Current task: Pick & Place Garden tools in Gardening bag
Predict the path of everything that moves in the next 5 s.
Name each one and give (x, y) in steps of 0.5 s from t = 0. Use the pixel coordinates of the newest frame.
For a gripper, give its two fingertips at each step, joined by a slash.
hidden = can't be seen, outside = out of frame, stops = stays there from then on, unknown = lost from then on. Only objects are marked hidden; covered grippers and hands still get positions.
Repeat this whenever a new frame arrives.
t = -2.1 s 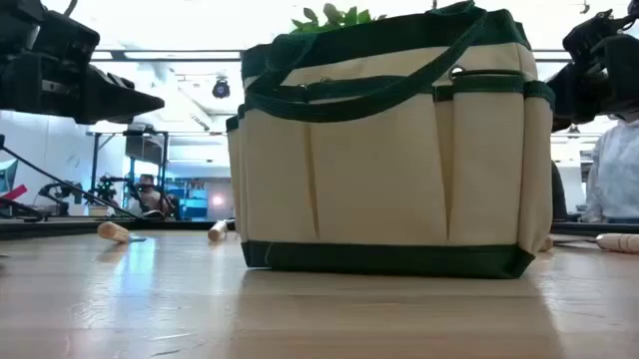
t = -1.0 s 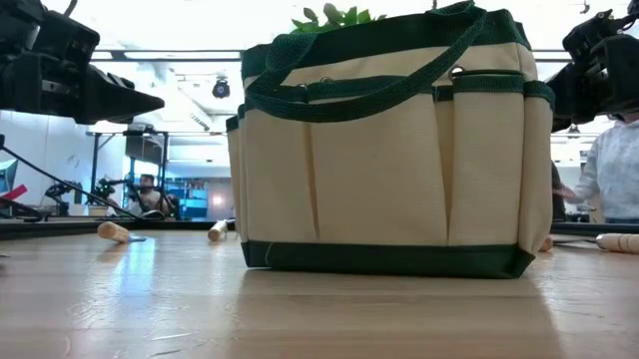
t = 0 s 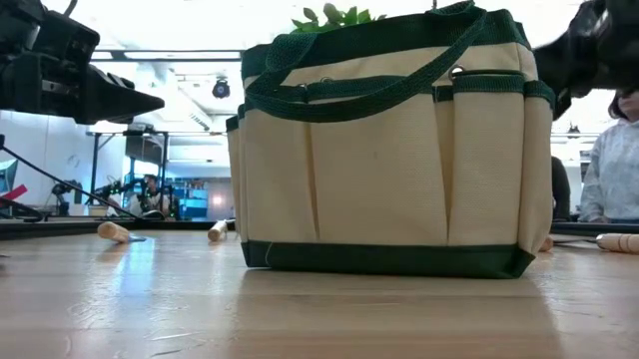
robot's left gripper: (163, 126)/(163, 126) (168, 114)/(168, 114) (174, 98)/(174, 97) (175, 106)/(173, 103) stops
robot's right gripper: (495, 67)/(495, 68) (489, 50)/(489, 51) (463, 130)/(463, 130) (442, 167)/(444, 166) (429, 206)/(430, 196) (420, 228)/(418, 218) (424, 232)/(423, 231) (425, 211)/(425, 210) (443, 188)/(443, 187) (435, 120)/(436, 120) (421, 56)/(421, 57)

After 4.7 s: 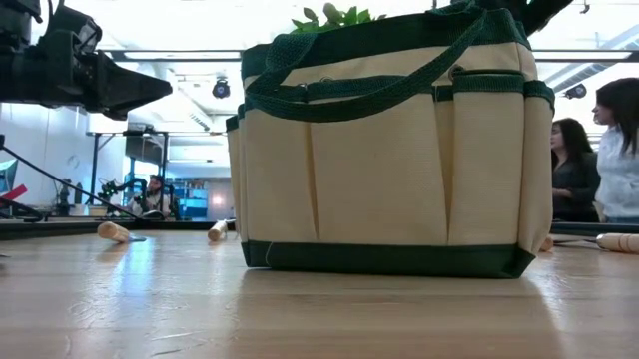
red and black gardening glove: hidden hidden (411, 10) (414, 1) (412, 0) (392, 0) (384, 0) (379, 0) (374, 0) (367, 0) (360, 0)
robot's left gripper: (175, 107)/(173, 105) (175, 106)/(173, 104) (175, 106)/(173, 103) (175, 105)/(173, 102) (165, 41)/(157, 31) (217, 21)/outside outside outside outside outside outside
robot's right gripper: (430, 91)/(430, 92) (418, 34)/(418, 36) outside outside outside outside outside outside outside outside outside

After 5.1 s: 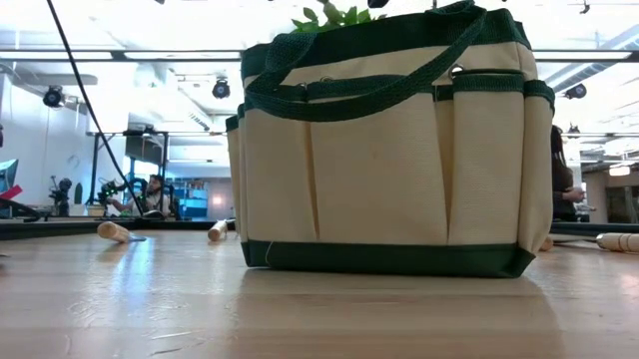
red and black gardening glove: (359, 0) (357, 0) (355, 0) (350, 0) (341, 0) (327, 0) (310, 0) (303, 0) (303, 1) (312, 4) (318, 8)
robot's right gripper: outside outside outside outside outside outside outside/(401, 20) (461, 56)/(455, 75) (482, 92)/(482, 98) (482, 104)/(482, 107) (483, 106)/(483, 109)

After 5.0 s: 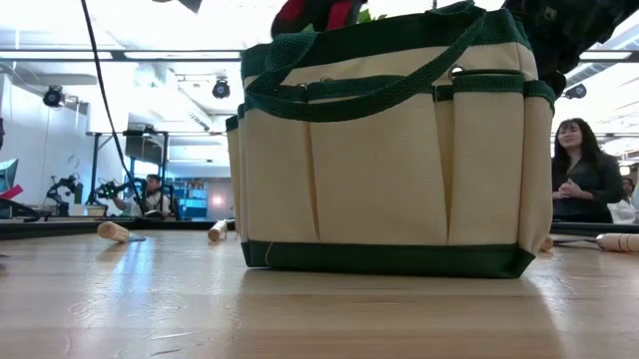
red and black gardening glove: (318, 8) (302, 10) (293, 10) (312, 18) (315, 24) (327, 27) (323, 34) (311, 41) (308, 48) (307, 57) (312, 58)
robot's left gripper: outside outside outside outside outside outside outside (337, 19)/(325, 8) (336, 38)/(321, 28) (336, 48)/(320, 37) (341, 52)/(313, 29)

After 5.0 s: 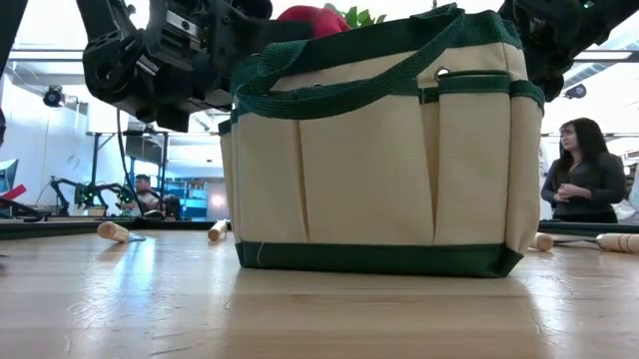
robot's left gripper: (341, 52)/(313, 29) (346, 56)/(307, 24) (345, 46)/(307, 14) (335, 26)/outside (308, 68)/(293, 50) (263, 100)/(276, 98) (267, 135)/(278, 138) (288, 161)/(299, 162) (277, 159)/(287, 164) (281, 154)/(286, 162) (283, 153)/(287, 161)
robot's right gripper: (477, 106)/(478, 108) (477, 106)/(478, 109) (477, 106)/(478, 109) (477, 106)/(478, 109) (473, 102)/(474, 104) (454, 107)/(455, 109) (452, 110)/(453, 112) stops

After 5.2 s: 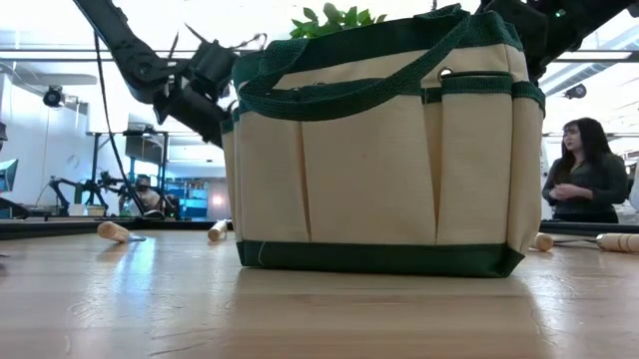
robot's left gripper: (283, 168)/(287, 177) (299, 178)/(303, 187) (303, 172)/(307, 179) (304, 175)/(305, 176) (289, 154)/(291, 155) (284, 106)/(287, 106) (289, 95)/(292, 95) (293, 100)/(296, 100) stops
robot's right gripper: (451, 112)/(452, 114) (451, 112)/(452, 114) (452, 113)/(453, 115) (452, 113)/(453, 115) (451, 112)/(452, 114) (424, 73)/(426, 76) (388, 53)/(389, 56) (364, 46)/(367, 48) (332, 37)/(344, 44) (306, 29)/(322, 38) (303, 49)/(321, 59)

